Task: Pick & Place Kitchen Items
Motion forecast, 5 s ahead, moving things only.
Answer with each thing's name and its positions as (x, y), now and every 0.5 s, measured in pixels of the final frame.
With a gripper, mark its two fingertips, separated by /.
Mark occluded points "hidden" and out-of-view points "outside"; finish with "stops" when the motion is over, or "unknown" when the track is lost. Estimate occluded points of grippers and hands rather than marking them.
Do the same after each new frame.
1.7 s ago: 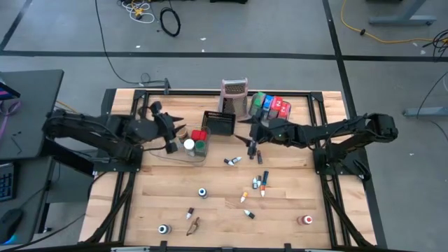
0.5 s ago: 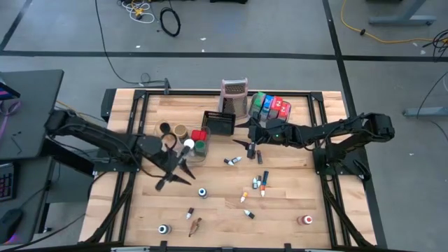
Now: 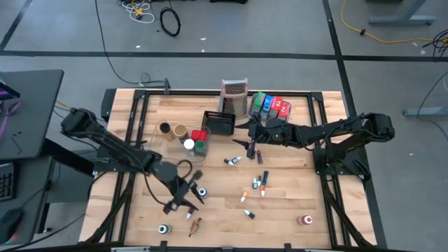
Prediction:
robot's left gripper: (203, 203)/(198, 209) (202, 218)/(193, 226) (203, 224)/(194, 232) (213, 207)/(210, 219) (209, 213)/(210, 225) (199, 211)/(202, 222) (194, 214)/(197, 225) (194, 215)/(194, 216) (184, 187)/(184, 187) (189, 162)/(189, 162) (175, 141)/(175, 141)
robot's right gripper: (233, 140)/(235, 127) (234, 159)/(234, 146) stops

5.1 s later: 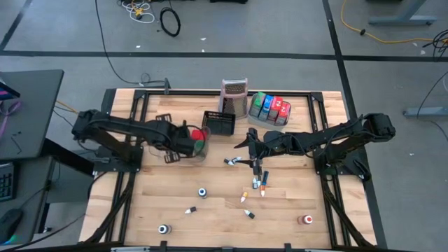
small blue dropper bottle: (235, 160) (235, 160) (235, 160) (235, 160) (235, 160) (235, 160) (235, 160) (235, 160) (235, 158) (231, 142) (226, 127)
robot's left gripper: (171, 137)/(171, 137) (168, 135)/(169, 137) (169, 134)/(170, 138) (185, 133)/(187, 138) (185, 155)/(184, 160) (183, 152)/(183, 157) (184, 146)/(184, 151) stops
robot's right gripper: (236, 162)/(234, 148) (236, 162)/(235, 148) (236, 161)/(234, 147) (238, 158)/(238, 146) (237, 166)/(235, 154) (238, 162)/(236, 152) (238, 162)/(237, 155) (238, 163)/(237, 156) (238, 161)/(237, 156) (230, 148)/(230, 145) (228, 125)/(230, 121)

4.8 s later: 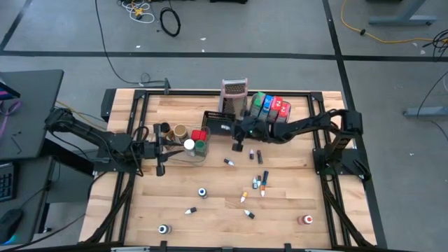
blue bottle with white cap: (203, 193) (203, 193) (203, 193) (203, 193) (203, 193) (203, 193) (206, 190) (222, 146) (228, 124) (229, 120) (230, 120)
robot's right gripper: (227, 130)/(228, 126) (229, 125)/(231, 119) (217, 150)/(217, 140) (215, 184)/(209, 171) (200, 197)/(193, 185) (198, 196)/(194, 190) (199, 192)/(198, 190) (213, 138)/(214, 135) (224, 110)/(225, 109) stops

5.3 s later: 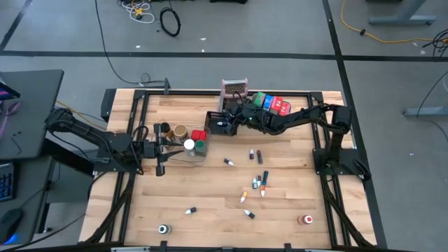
small blue dropper bottle: (222, 124) (222, 124) (222, 124) (222, 124) (222, 124) (223, 123) (224, 123) (228, 131) (233, 140) stops
blue bottle with white cap: (230, 120) (231, 119) (231, 119) (231, 119) (231, 119) (232, 118) (234, 118) (236, 130) (239, 142) stops
black plastic basket: (221, 124) (221, 124) (221, 124) (221, 124) (221, 124) (222, 123) (224, 123) (227, 133) (231, 144) stops
robot's left gripper: (183, 145)/(184, 150) (183, 145)/(184, 150) (183, 145)/(184, 150) (183, 145)/(184, 150) (183, 145)/(184, 150) (183, 145)/(184, 150) (183, 145)/(184, 150) (183, 145)/(184, 150) (183, 145)/(184, 150) (183, 145)/(184, 150) (185, 163)/(184, 168)
robot's right gripper: (224, 115)/(228, 110) (225, 123)/(229, 114) (251, 153)/(252, 143) (232, 149)/(234, 139) (232, 136)/(235, 128) (232, 135)/(233, 130) (233, 134)/(233, 133) (242, 145)/(242, 144) (244, 156)/(244, 154) (242, 158)/(243, 153) (236, 158)/(236, 149)

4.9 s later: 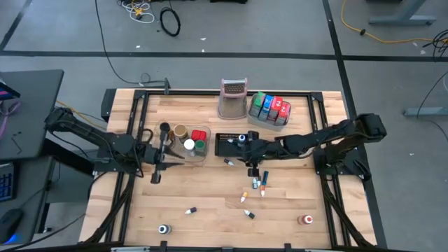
dark green bottle with white cap: (165, 229) (165, 229) (165, 229) (165, 229) (165, 229) (165, 229) (180, 215) (198, 186) (216, 154) (224, 138) (226, 138)
robot's left gripper: (185, 158)/(184, 163) (182, 197)/(176, 204) (174, 223)/(167, 228) (165, 232)/(157, 236) (166, 230)/(158, 234) (165, 230)/(160, 233) (175, 221)/(173, 223) (204, 169)/(203, 172) (223, 140)/(224, 143) (223, 131)/(223, 133) (223, 130)/(223, 134)

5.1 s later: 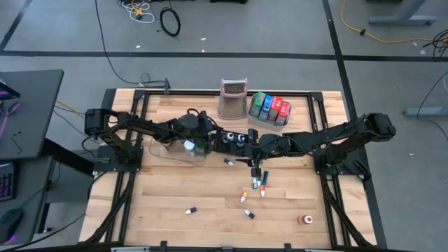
red bottle with white cap: (305, 220) (305, 220) (305, 220) (305, 220) (305, 220) (305, 220) (305, 220) (304, 219) (300, 217) (296, 215) (295, 214)
robot's right gripper: (236, 160)/(235, 152) (236, 160)/(235, 152) (254, 180)/(251, 172) (293, 205)/(285, 200) (314, 213)/(304, 210) (319, 218)/(309, 215) (319, 226)/(310, 223) (319, 228)/(310, 225) (304, 222)/(296, 217) (298, 219)/(291, 214) (294, 217)/(289, 212)

